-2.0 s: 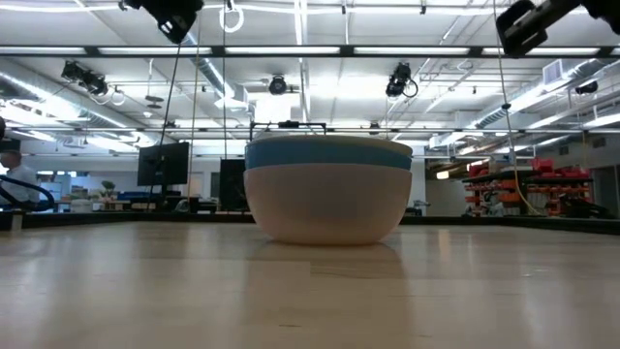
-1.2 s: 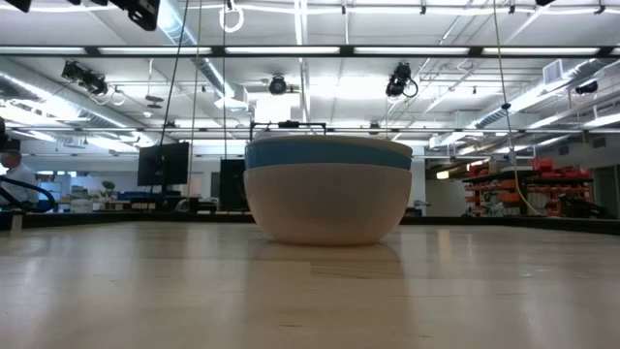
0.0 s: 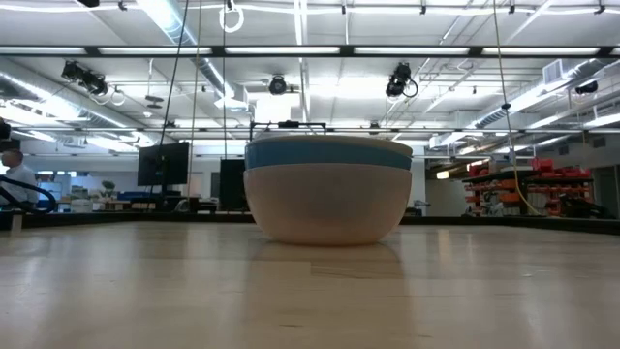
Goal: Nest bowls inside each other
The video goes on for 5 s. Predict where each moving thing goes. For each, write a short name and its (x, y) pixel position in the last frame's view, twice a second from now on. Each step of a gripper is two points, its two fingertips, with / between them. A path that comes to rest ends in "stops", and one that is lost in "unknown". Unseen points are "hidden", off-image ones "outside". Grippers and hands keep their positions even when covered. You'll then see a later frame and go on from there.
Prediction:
robot's left gripper: outside outside outside outside outside outside (131, 1)/outside (145, 54)/(140, 50) (148, 67)/(142, 63) (149, 75)/(145, 72) (149, 76)/(145, 73)
robot's right gripper: outside outside outside outside outside outside outside outside outside outside (490, 59)/(489, 60)

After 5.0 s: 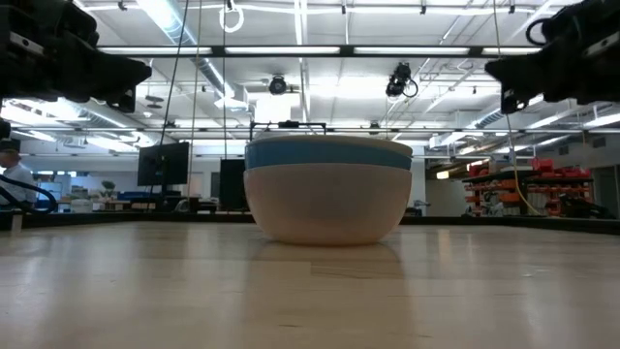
robot's left gripper: (149, 76)/(145, 74) (154, 88)/(150, 85) (156, 100)/(152, 99) stops
robot's right gripper: (488, 65)/(486, 66) (477, 96)/(476, 97) stops

